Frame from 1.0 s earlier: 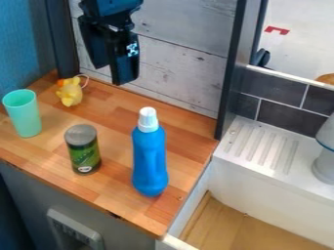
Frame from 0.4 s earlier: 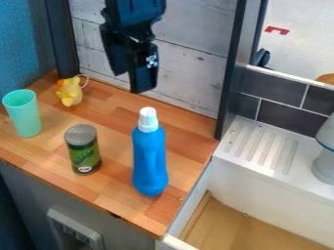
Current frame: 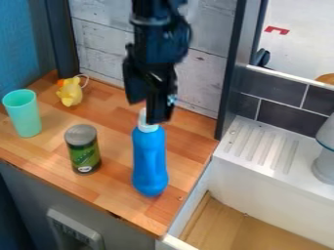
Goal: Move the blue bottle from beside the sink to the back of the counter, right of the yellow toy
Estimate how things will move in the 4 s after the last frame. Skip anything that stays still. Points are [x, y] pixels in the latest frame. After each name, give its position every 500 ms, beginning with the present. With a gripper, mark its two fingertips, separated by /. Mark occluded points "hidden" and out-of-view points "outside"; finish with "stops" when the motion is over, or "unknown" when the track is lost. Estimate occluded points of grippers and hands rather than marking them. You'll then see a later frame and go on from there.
blue bottle with white cap: [150, 156] [151, 154] [157, 148] [172, 112] [151, 89] [124, 81] [118, 87] [116, 88] [114, 89]
black robot gripper: [137, 101]/[159, 121] [137, 105]/[156, 125] [144, 105]/[158, 117] [156, 73]/[168, 81] [134, 55]/[147, 62] [107, 49]/[121, 56] [99, 54]/[116, 61] [89, 47]/[113, 55] [78, 41]/[111, 50]

